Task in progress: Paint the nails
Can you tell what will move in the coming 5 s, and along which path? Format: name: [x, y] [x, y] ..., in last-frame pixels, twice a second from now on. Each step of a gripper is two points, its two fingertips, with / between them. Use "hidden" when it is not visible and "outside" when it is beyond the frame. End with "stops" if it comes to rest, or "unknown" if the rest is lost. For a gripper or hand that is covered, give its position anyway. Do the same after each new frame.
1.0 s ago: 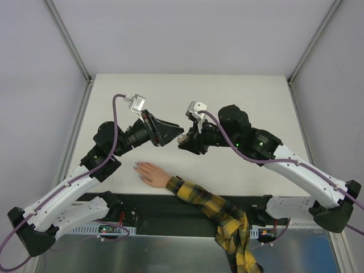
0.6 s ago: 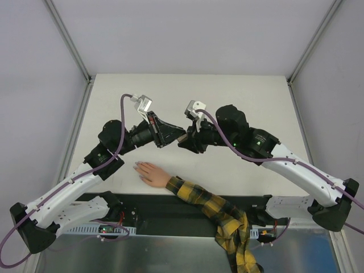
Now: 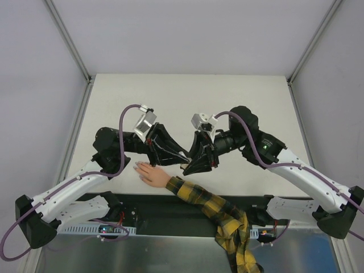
beige nail polish bottle: [184, 162] [184, 149] [181, 141] [186, 141] [192, 149] [191, 158] [188, 147] [188, 139] [187, 152] [187, 160] [186, 157]
robot's left gripper: [191, 155]/[189, 158] [180, 131]/[185, 143] [179, 127]/[184, 132] [184, 130]/[185, 130] [195, 145]/[195, 147] [197, 144]/[195, 155] [188, 133]/[191, 139] [189, 133]/[190, 135] [192, 140]/[192, 141] [194, 150]/[193, 156] [188, 138]/[191, 147]
robot's right gripper: [183, 173]/[181, 168] [180, 155]/[181, 150] [178, 146]/[180, 142] [181, 141]/[183, 137] [186, 163]/[186, 158] [188, 169]/[187, 164] [184, 154]/[185, 149] [185, 144]/[188, 140] [184, 156]/[185, 152] [183, 171]/[183, 166] [182, 165]/[183, 160]

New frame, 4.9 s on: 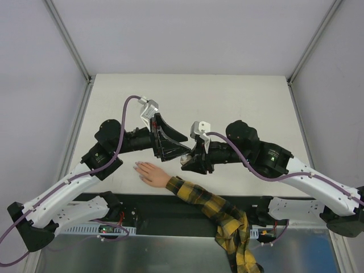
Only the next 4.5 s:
beige nail polish bottle: [186, 158] [186, 152] [185, 148] [184, 146] [171, 137] hidden hidden hidden hidden [123, 130]
robot's left gripper: [188, 139]/[191, 148] [184, 138]/[188, 146] [183, 141]/[186, 146] [184, 142]/[184, 143] [169, 132]/[170, 132] [134, 131]/[135, 130] [117, 131]/[118, 131] [119, 125]/[121, 124] [116, 127]/[124, 121] [137, 110]/[149, 102]
robot's right gripper: [182, 166]/[182, 161] [182, 159]/[183, 154] [182, 156]/[184, 151] [182, 157]/[186, 147] [189, 157]/[203, 138] [200, 159]/[215, 141] [206, 160]/[222, 144] [209, 161]/[224, 145] [208, 162]/[223, 146] [218, 153]/[238, 143]

